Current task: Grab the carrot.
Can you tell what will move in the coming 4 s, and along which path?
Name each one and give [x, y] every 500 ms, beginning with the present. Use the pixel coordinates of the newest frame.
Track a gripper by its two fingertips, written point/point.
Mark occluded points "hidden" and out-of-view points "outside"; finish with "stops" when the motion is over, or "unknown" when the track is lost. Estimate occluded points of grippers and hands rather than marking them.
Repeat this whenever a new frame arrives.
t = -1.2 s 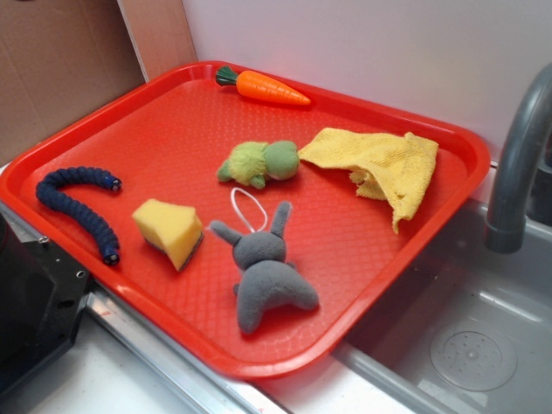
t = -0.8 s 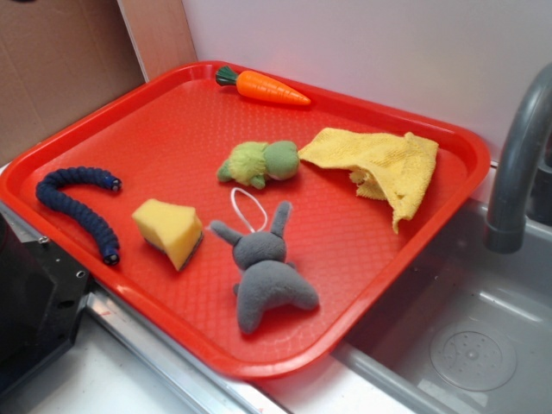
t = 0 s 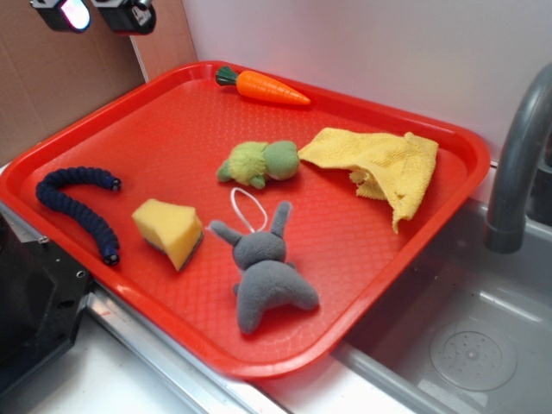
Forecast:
orange toy carrot: [263, 87] [263, 87] [263, 87] [263, 87] [263, 87] [238, 97] [201, 92] [149, 55] [130, 9]
robot's right gripper: [104, 28]/[153, 31] [105, 27]/[154, 29] [156, 49]/[211, 50] [188, 69]/[241, 74] [228, 57]/[278, 63] [240, 82]/[288, 88] [209, 101]/[246, 103] [163, 53]/[200, 58] outside

